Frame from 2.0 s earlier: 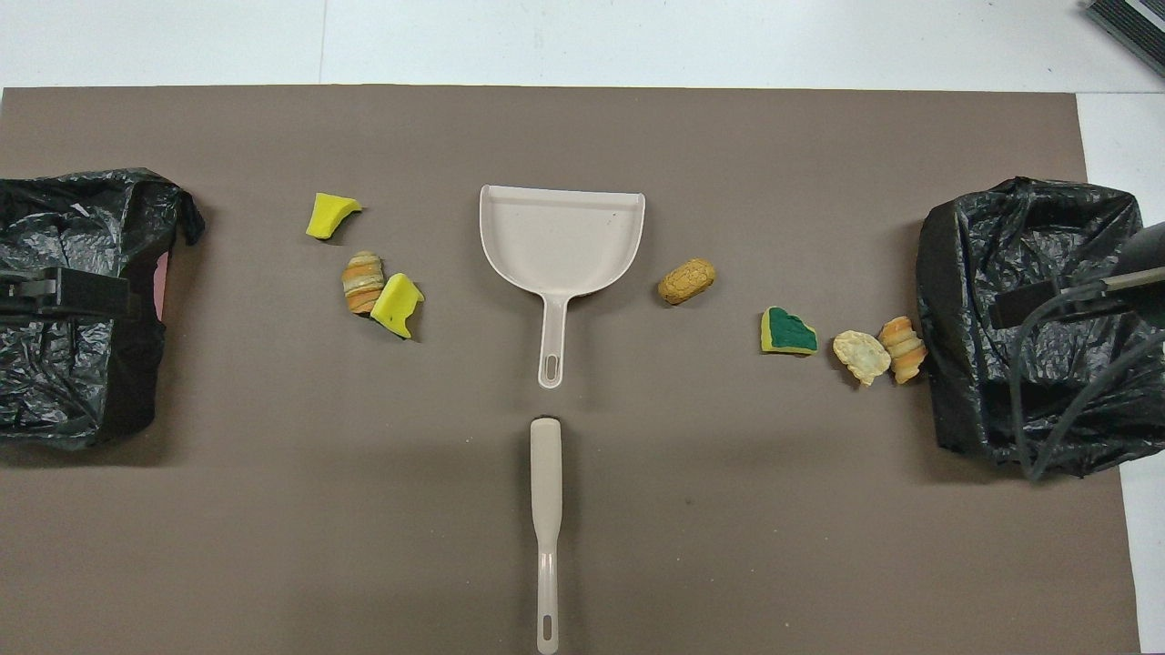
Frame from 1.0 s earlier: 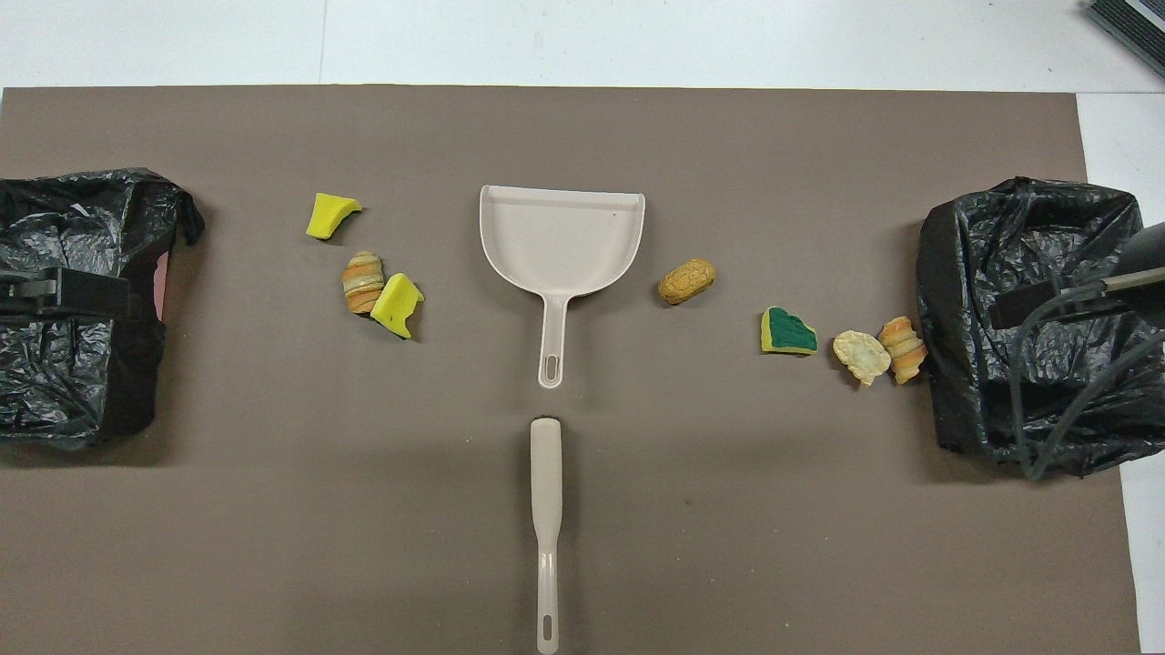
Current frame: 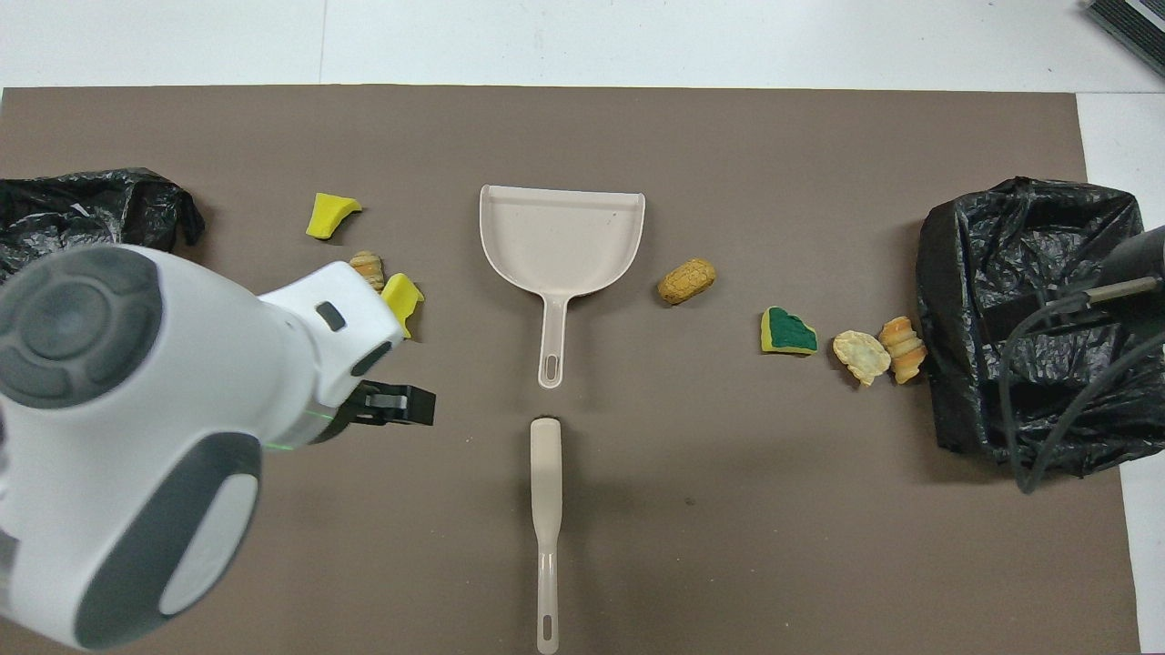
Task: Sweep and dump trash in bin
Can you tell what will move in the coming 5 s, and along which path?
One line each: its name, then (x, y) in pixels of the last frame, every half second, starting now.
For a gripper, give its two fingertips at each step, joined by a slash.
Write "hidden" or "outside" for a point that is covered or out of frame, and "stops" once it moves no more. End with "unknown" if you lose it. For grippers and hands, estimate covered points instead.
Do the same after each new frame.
beige hand brush: (546, 528) (546, 528) (546, 528) (546, 528) (546, 528) (537, 525) (480, 497) (323, 411) (223, 285) (247, 240) (268, 239)
robot's left gripper: (404, 406)/(312, 400) (526, 515)/(447, 504) (573, 566)/(503, 556) (569, 574)/(504, 563) (567, 578)/(517, 570) (549, 574)/(530, 571) (495, 551)/(474, 549) (320, 473)/(298, 470) (201, 331)/(178, 327) (235, 289)/(215, 284) (255, 288)/(236, 282)
robot's right gripper: (1081, 314)/(985, 330) (1012, 314)/(922, 336) (855, 286)/(776, 305) (819, 276)/(742, 293) (808, 272)/(731, 290) (779, 268)/(702, 283) (776, 266)/(699, 281) (683, 280)/(610, 287) (586, 302)/(520, 304) (571, 318)/(520, 322) (572, 331)/(533, 333)

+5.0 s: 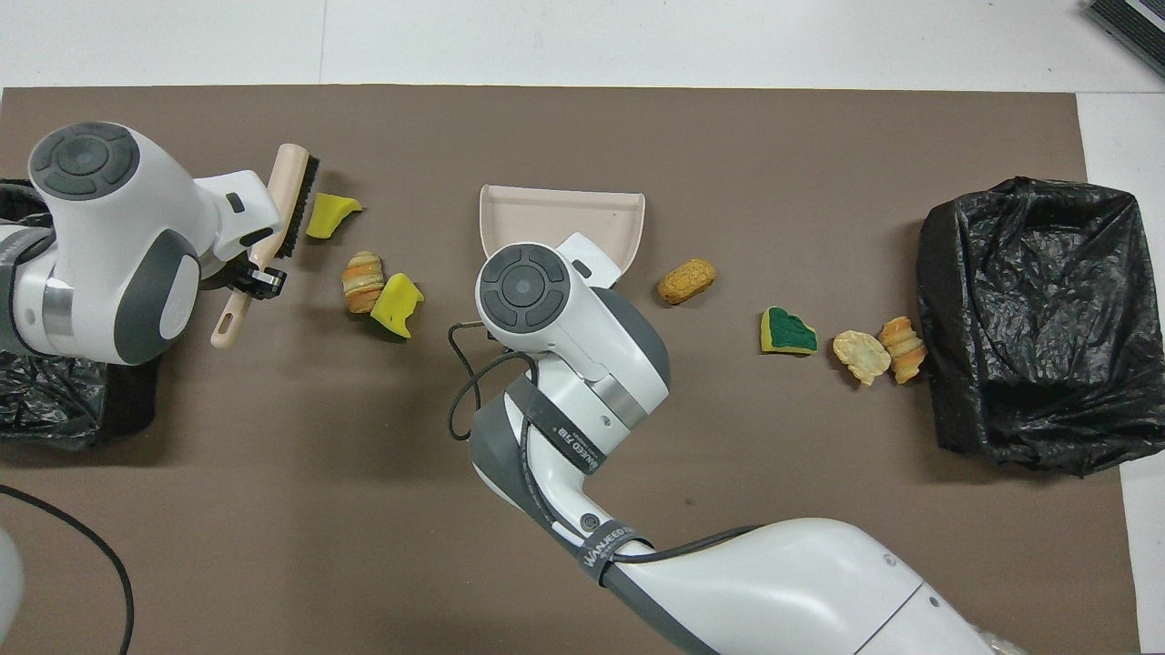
beige dustpan: (559, 258) (559, 250) (586, 262) (584, 313) (568, 320) (571, 329) (564, 327) (557, 327) (564, 324) (626, 299) (756, 287)
beige hand brush: (268, 238) (276, 254) (304, 288) (350, 324) (295, 317) (350, 354) (458, 376) (481, 369) (421, 366) (409, 420) (484, 470)
small yellow sponge piece: (331, 215) (333, 216) (351, 234) (400, 267) (399, 269) (407, 269) (485, 270) (546, 278) (554, 275) (619, 248) (740, 236)
large yellow sponge piece: (397, 304) (397, 304) (398, 307) (419, 353) (419, 353) (428, 355) (513, 376) (539, 371) (543, 369) (606, 345) (735, 336)
striped bread piece: (362, 282) (362, 282) (365, 285) (404, 320) (404, 320) (412, 321) (489, 324) (562, 333) (570, 330) (636, 306) (763, 295)
robot's left gripper: (254, 287)/(234, 281) (263, 300)/(244, 295) (298, 333)/(280, 329) (350, 367)/(330, 365) (299, 363)/(279, 363) (353, 395)/(334, 396) (480, 420)/(461, 421) (496, 412)/(477, 414) (426, 415)/(404, 416) (423, 466)/(401, 469) (530, 522)/(510, 523)
robot's right gripper: (573, 330)/(530, 332) (573, 333)/(549, 334) (648, 336)/(626, 348) (688, 334)/(678, 355) (662, 323)/(657, 345) (662, 316)/(661, 338) (651, 312)/(650, 334) (644, 313)/(645, 335) (646, 310)/(646, 332) (731, 277)/(731, 301) (872, 255)/(874, 281)

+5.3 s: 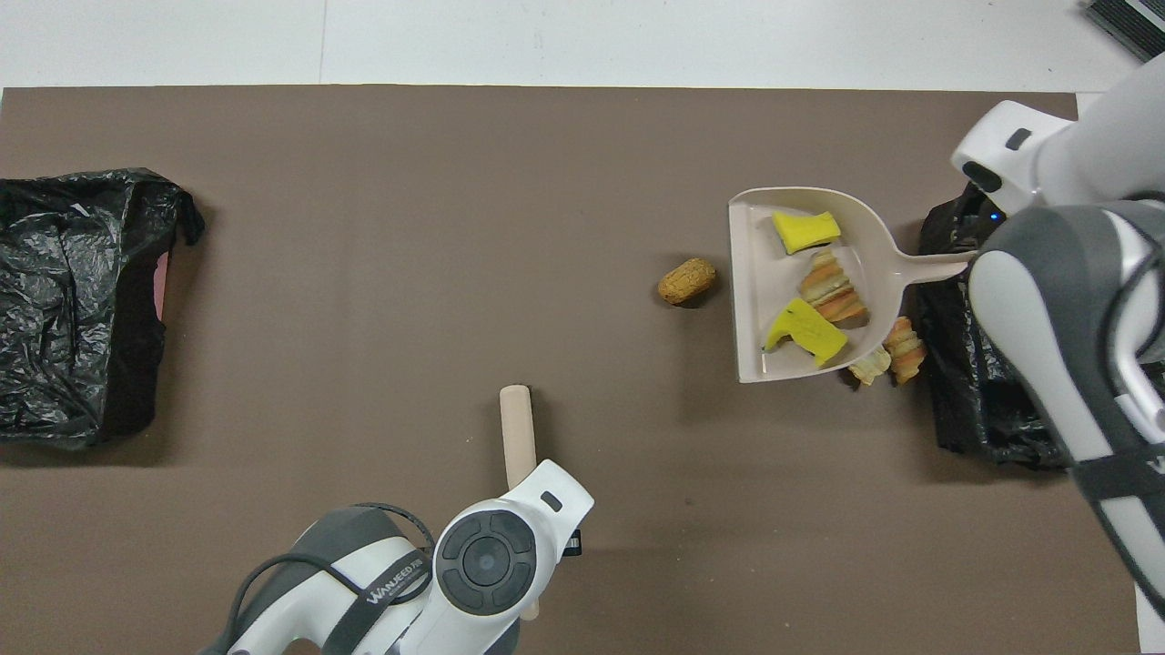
beige dustpan: (826, 280) (997, 291) (1087, 289) (1131, 283) (1145, 268) (1152, 228) (1076, 241) (958, 218) (806, 219) (658, 238) (586, 246)
small yellow sponge piece: (805, 229) (972, 240) (1063, 240) (1107, 236) (1115, 253) (1107, 282) hidden hidden hidden (1107, 282) (1107, 282)
large yellow sponge piece: (805, 331) (967, 338) (1031, 331) (1043, 320) (1045, 325) (1054, 342) (1054, 342) hidden hidden (1054, 342) (1054, 342)
striped bread piece: (832, 289) (997, 302) (1065, 295) (1064, 281) (997, 278) (997, 278) hidden (997, 278) stops
robot's left gripper: (535, 539)/(515, 541) (538, 535)/(518, 537) (541, 530)/(518, 533) (521, 462)/(452, 475) (410, 376)/(336, 388) (301, 342)/(221, 348) (204, 322)/(114, 326) (85, 330)/outside (86, 335)/outside stops
robot's right gripper: (955, 256)/(959, 282) (1137, 272)/(1139, 298) outside outside outside outside outside (1099, 279)/(1076, 300) (870, 301)/(842, 309) (676, 325)/(652, 326) (588, 319)/(566, 320)

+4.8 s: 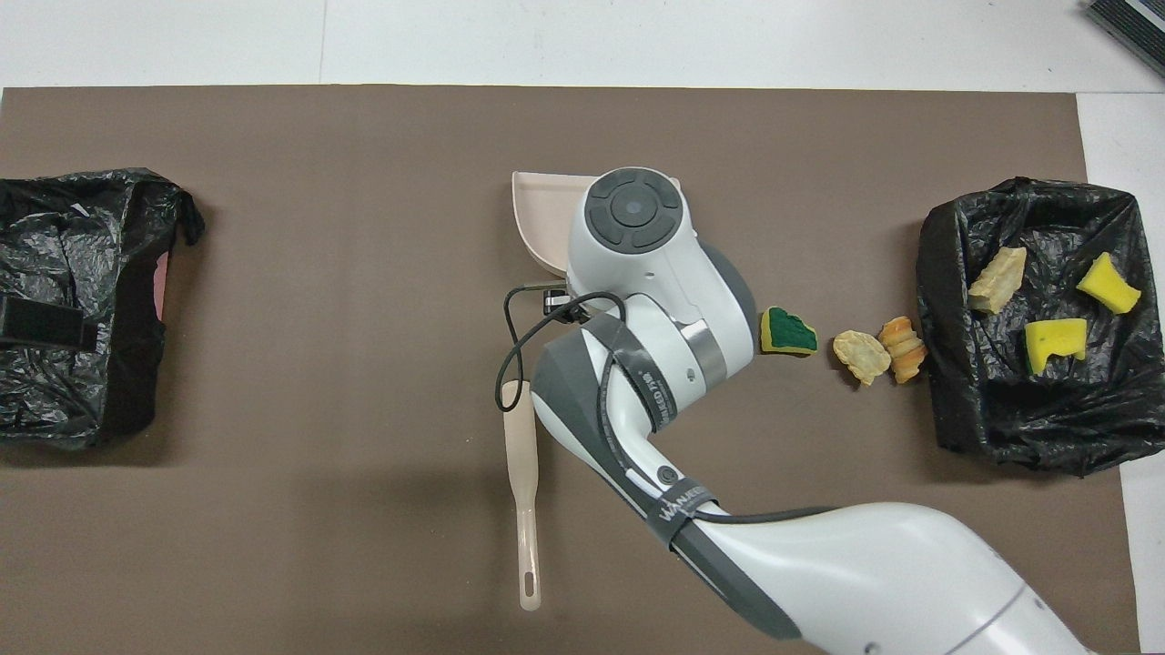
beige dustpan: (597, 246) (573, 247) stops
beige hand brush: (524, 488) (524, 488) (524, 488) (524, 488) (524, 488) (524, 488) (513, 496) (562, 520) (697, 494) (843, 428) (916, 420)
robot's left gripper: (79, 335)/outside (81, 335)/outside (67, 334)/outside (64, 334)/outside (79, 329)/outside (187, 240)/(85, 236) (293, 220)/(203, 212) (354, 197)/(269, 193) (506, 243)/(430, 234) (601, 300)/(533, 287) (609, 322)/(544, 308)
robot's right gripper: (607, 319)/(584, 319) (599, 316)/(556, 319) (631, 352)/(555, 361) (607, 461)/(531, 471) (572, 518)/(502, 531) (547, 531)/(510, 539) (533, 542)/(513, 547) (583, 577)/(561, 582) (707, 553)/(682, 553) (846, 474)/(820, 472) (955, 447)/(930, 447)

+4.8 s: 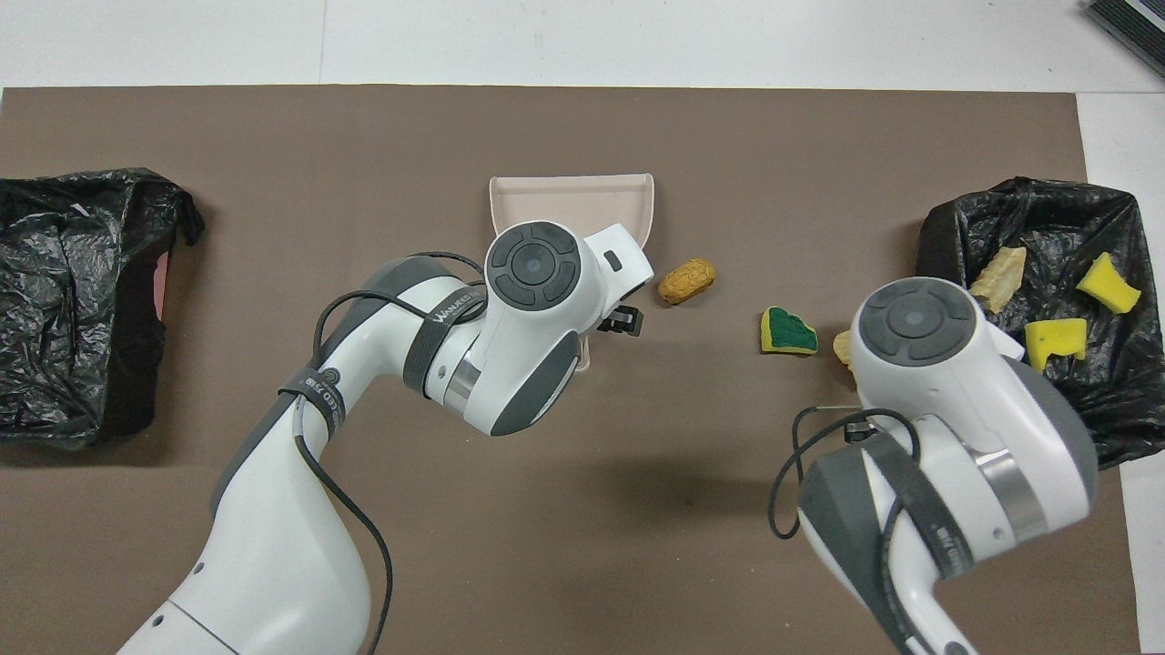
beige dustpan: (573, 247) (575, 246) (580, 238) (520, 229) (513, 281) (523, 300) stops
beige hand brush: (917, 428) (908, 409) (860, 403) (843, 386) (933, 406) (916, 418) (834, 391) (800, 369) (790, 356) (728, 346) (657, 350)
brown oval nugget: (686, 280) (686, 280) (686, 280) (686, 280) (686, 280) (685, 279) (670, 269) (663, 264) (663, 264) (654, 257) (628, 246)
green and yellow sponge piece: (788, 331) (786, 330) (766, 323) (730, 311) (730, 311) (727, 311) (698, 307) (683, 306) (682, 307) (649, 307) (569, 325)
pale pastry piece: (861, 357) (857, 355) (819, 345) (788, 333) (786, 335) (783, 335) (746, 337) (726, 338) (723, 340) (687, 341) (629, 348)
orange croissant piece: hidden (899, 347) (901, 346) hidden hidden (884, 336) (790, 318) (742, 308) (735, 307) (691, 298) (612, 312)
robot's left gripper: (613, 320)/(548, 306) (602, 325)/(540, 312) (560, 303)/(537, 295) (446, 274)/(431, 255) (425, 314)/(417, 291) (432, 336)/(425, 314) (445, 338)/(438, 316) stops
robot's right gripper: (932, 450)/(906, 449) (932, 458)/(909, 458) (867, 453)/(846, 454) (875, 437)/(852, 439) (949, 476)/(925, 474) (923, 472)/(901, 471) (815, 451)/(794, 452) (835, 418)/(813, 419) (815, 399)/(795, 401) (747, 388)/(728, 389) (677, 406)/(658, 410)

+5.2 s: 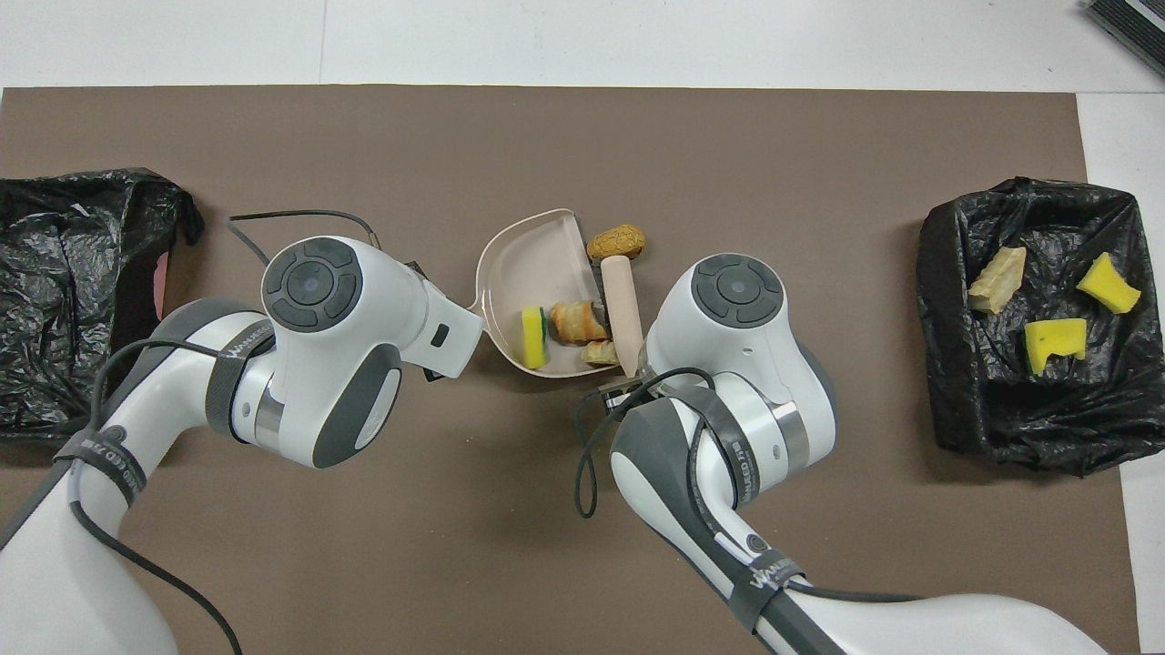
beige dustpan: (530, 298) (529, 298) (525, 292) (521, 289) (513, 284) (505, 267) (422, 221) (301, 177) (124, 192) (22, 251) (7, 335)
beige hand brush: (630, 355) (642, 326) (698, 296) (657, 293) (603, 313) (642, 296) (644, 344) (618, 426) (576, 499) (577, 509) hidden
brown oval nugget: (615, 242) (615, 242) (614, 244) (600, 246) (544, 250) (528, 229) (441, 176) (316, 125) (129, 139) (5, 180) hidden
green and yellow sponge piece: (533, 337) (524, 330) (524, 325) (520, 321) (506, 312) (497, 296) (421, 251) (305, 207) (119, 227) (0, 278) hidden
pale pastry piece: (606, 353) (587, 355) (592, 340) (588, 332) (566, 328) (557, 305) (484, 252) (372, 199) (182, 212) (39, 277) (13, 349)
orange croissant piece: (579, 322) (568, 332) (568, 321) (563, 313) (548, 305) (539, 285) (461, 235) (346, 186) (157, 197) (17, 257) (4, 327)
robot's left gripper: (444, 335)/(436, 313) (444, 335)/(436, 313) (445, 336)/(434, 315) (445, 338)/(433, 318) (449, 345)/(434, 328) (444, 334)/(427, 319) (386, 302)/(366, 287) (257, 256)/(232, 245) (18, 287)/outside outside outside
robot's right gripper: (654, 410)/(636, 415) (670, 386)/(650, 391) (740, 341)/(722, 347) (687, 341)/(670, 349) (631, 370)/(614, 377) (674, 354)/(656, 360) (688, 395)/(666, 399) (627, 488)/(605, 489) (585, 570)/(565, 571) (597, 564)/(550, 566) (626, 506)/(551, 517)

